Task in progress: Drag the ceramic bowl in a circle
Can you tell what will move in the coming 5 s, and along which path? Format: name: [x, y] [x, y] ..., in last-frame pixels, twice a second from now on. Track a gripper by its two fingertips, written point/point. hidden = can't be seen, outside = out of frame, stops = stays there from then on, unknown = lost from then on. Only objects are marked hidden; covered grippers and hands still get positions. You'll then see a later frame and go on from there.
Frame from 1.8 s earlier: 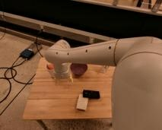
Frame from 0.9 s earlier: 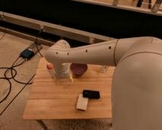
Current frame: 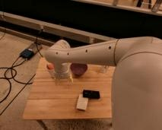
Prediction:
robot's right gripper: [57, 85]/[73, 84] [57, 85]/[73, 84] [57, 85]/[73, 84] [61, 84]/[76, 81] [68, 82]/[80, 77] [72, 81]/[81, 72] [73, 80]/[80, 70] [74, 80]/[80, 71] stops

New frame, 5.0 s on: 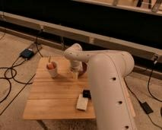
purple ceramic bowl: [79, 69] [79, 69] [79, 70] [79, 71] [80, 74] [84, 76] [89, 75] [88, 71] [82, 70] [75, 72] [75, 77]
robot's right gripper: [75, 81]/[80, 72] [75, 81]/[79, 71] [75, 79]/[77, 74] [76, 78]/[76, 77] [76, 82]/[76, 81] [80, 85]/[81, 84] [85, 83]/[85, 82] [84, 78]/[85, 78] [78, 76]/[78, 75] [73, 80]/[73, 79] [73, 86]/[73, 85]

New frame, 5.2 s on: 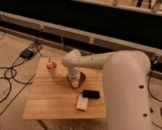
purple ceramic bowl: [76, 79] [85, 79] [89, 75] [89, 71] [82, 69] [77, 72] [74, 78] [80, 78] [83, 75] [83, 75] [82, 74]
robot's right gripper: [75, 88]/[76, 87] [83, 87]/[83, 86] [87, 83]/[87, 82] [86, 78]/[86, 77] [79, 75]/[79, 74] [73, 79]/[73, 79] [74, 87]/[74, 87] [80, 87]/[80, 86] [81, 82]/[81, 82] [79, 81]/[80, 78] [78, 86]/[80, 75]

